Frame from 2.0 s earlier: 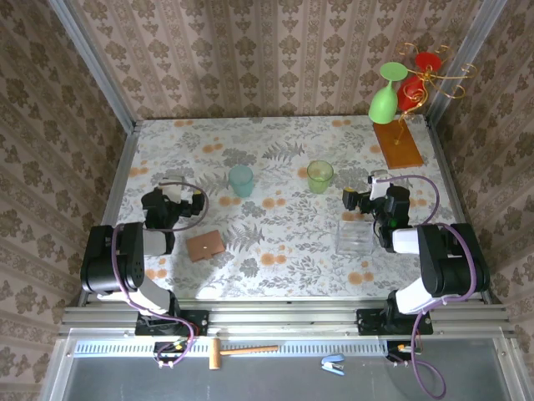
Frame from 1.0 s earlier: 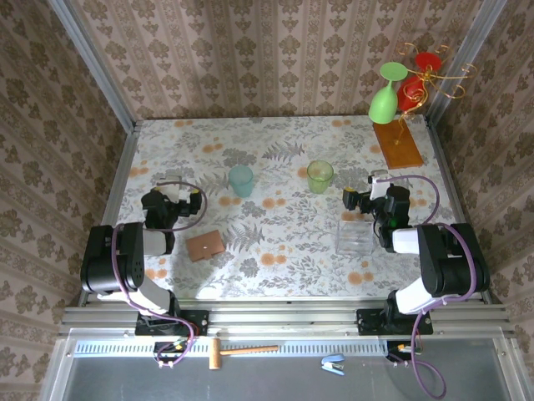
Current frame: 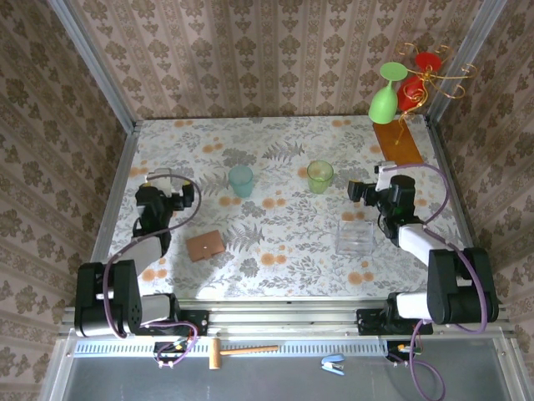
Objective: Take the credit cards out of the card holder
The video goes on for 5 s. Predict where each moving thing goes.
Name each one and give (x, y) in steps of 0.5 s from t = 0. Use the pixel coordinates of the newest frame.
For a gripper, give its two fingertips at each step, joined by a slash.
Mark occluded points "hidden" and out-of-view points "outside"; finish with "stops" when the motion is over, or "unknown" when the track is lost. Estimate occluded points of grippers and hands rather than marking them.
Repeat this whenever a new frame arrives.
clear plastic tray: (355, 238) (355, 238) (355, 238) (355, 238) (355, 238) (355, 238) (354, 236) (349, 233) (332, 231) (315, 223) (299, 214)
robot's left gripper: (156, 182)/(186, 182) (157, 183)/(185, 177) (161, 194)/(190, 188) (158, 199)/(187, 193) stops
robot's right gripper: (354, 180)/(382, 178) (360, 188)/(387, 195) (363, 213)/(385, 223) (368, 223)/(377, 227) (370, 225)/(376, 228) (370, 224)/(374, 226) (369, 224)/(372, 226) (369, 224)/(370, 224) (353, 222)/(353, 222) (305, 198)/(305, 198) (297, 191)/(297, 191)

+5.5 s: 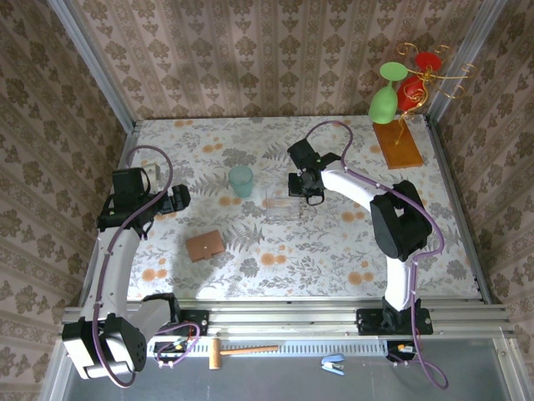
brown leather card holder: (205, 246) (205, 246) (205, 246) (205, 246) (209, 250) (214, 257) (215, 259) (217, 260) (224, 258) (241, 254) (255, 252)
robot's left gripper: (154, 200)/(183, 194) (154, 200)/(183, 194) (175, 215)/(203, 208) (189, 231)/(215, 223) (200, 238)/(226, 232) (207, 250)/(235, 247) (199, 248)/(229, 248) (207, 255)/(236, 259) (211, 255)/(236, 258) (219, 252)/(243, 255) (247, 244)/(271, 246)
robot's right gripper: (298, 191)/(299, 191) (297, 191)/(300, 191) (297, 181)/(303, 181) (301, 190)/(308, 191) (303, 190)/(310, 191) (302, 192)/(309, 193) (301, 193)/(309, 193) (300, 193)/(308, 194) (300, 193)/(308, 194) (301, 195)/(308, 196) (302, 199)/(309, 200)

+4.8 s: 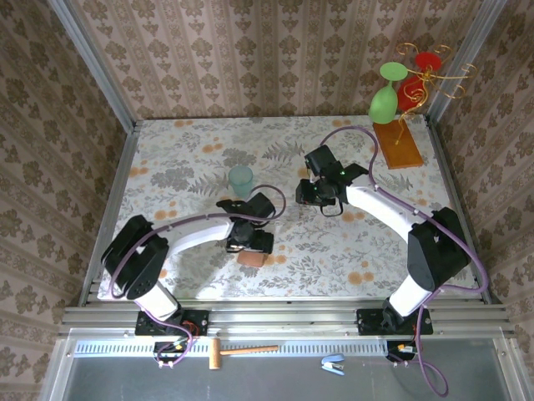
brown leather card holder: (253, 251) (258, 252) (259, 253) (260, 252) (262, 251) stops
robot's left gripper: (241, 245)/(265, 248) (247, 244)/(273, 244) (240, 246)/(269, 246) (247, 256)/(276, 256) (247, 253)/(269, 246) (240, 248)/(251, 243) (243, 240)/(249, 235) (232, 236)/(237, 231) (231, 240)/(236, 234) (231, 241)/(236, 235) (241, 245)/(246, 239)
robot's right gripper: (301, 197)/(308, 198) (304, 202)/(311, 203) (303, 203)/(311, 204) (303, 201)/(311, 202) (294, 215)/(302, 216) (283, 239)/(290, 238) (275, 247)/(278, 241) (269, 250)/(269, 240) (269, 255)/(267, 241) (269, 253)/(268, 242) (268, 248)/(268, 245)

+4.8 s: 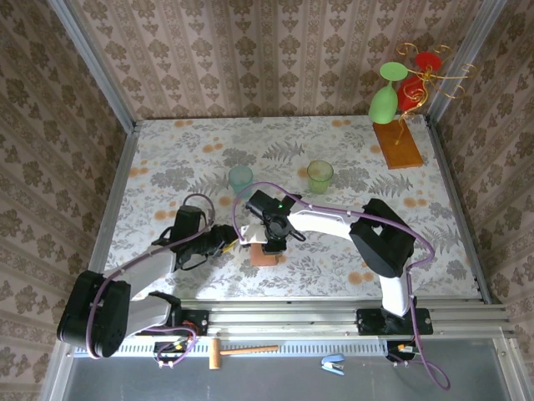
brown leather card holder: (264, 249) (264, 249) (264, 249) (264, 249) (264, 249) (264, 249) (264, 249) (264, 249) (268, 247) (279, 243) (266, 248)
robot's left gripper: (234, 242)/(239, 236) (250, 246)/(255, 241) (250, 242)/(255, 237) (230, 234)/(236, 228) (227, 236)/(234, 230) (230, 235)/(238, 227) (233, 237)/(242, 229) (235, 236)/(244, 229) (240, 231)/(247, 225) stops
robot's right gripper: (268, 250)/(267, 244) (268, 247)/(268, 246) (266, 247)/(267, 239) (260, 240)/(272, 230) (261, 241)/(278, 236) (265, 242)/(278, 238) (276, 241)/(287, 238) (281, 243)/(285, 243) (283, 235)/(283, 235) (286, 228)/(286, 228) (272, 229)/(272, 229)

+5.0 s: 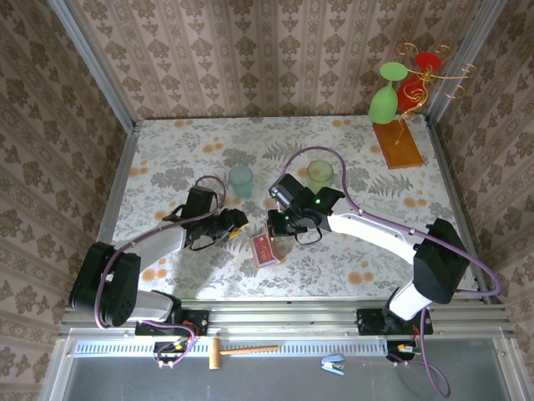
brown leather card holder: (266, 248) (265, 251) (277, 251) (284, 251) (282, 252) (274, 252) stops
robot's left gripper: (240, 229)/(248, 222) (245, 231)/(253, 224) (262, 226)/(268, 222) (285, 236)/(291, 233) (287, 239)/(292, 237) (283, 242)/(288, 240) (282, 244)/(287, 242) (281, 244)/(286, 242) (266, 240)/(273, 238) (250, 248)/(261, 245) (248, 252)/(258, 250)
robot's right gripper: (272, 229)/(272, 229) (275, 231)/(275, 231) (301, 235)/(301, 235) (319, 244)/(319, 244) (308, 246)/(308, 246) (304, 248)/(308, 249) (292, 235)/(299, 236) (289, 249)/(291, 249) (291, 251)/(292, 251) (289, 251)/(290, 251) (287, 251)/(287, 251)

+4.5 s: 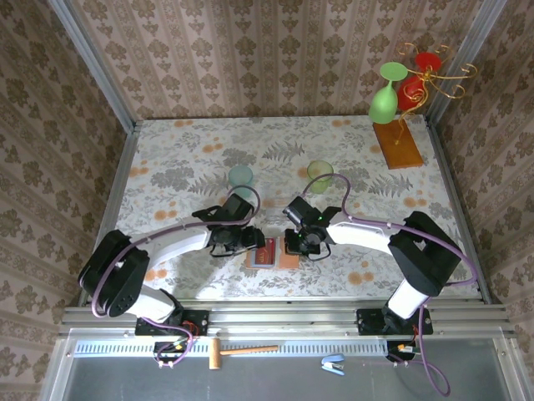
robot's left gripper: (250, 248)/(261, 245) (248, 252)/(258, 250) (250, 251)/(258, 249) (251, 249)/(259, 247) (242, 250)/(251, 248) (249, 235)/(257, 233) (259, 237)/(266, 235) (263, 240)/(269, 239) (263, 240)/(268, 239) (264, 243)/(268, 242) (262, 247)/(266, 246)
robot's right gripper: (289, 251)/(290, 252) (287, 251)/(287, 251) (289, 250)/(289, 250) (291, 246)/(291, 246) (292, 245)/(292, 245) (290, 241)/(291, 241) (290, 243)/(290, 243) (292, 249)/(293, 250) (289, 245)/(290, 245) (275, 236)/(282, 238) (273, 240)/(276, 242)

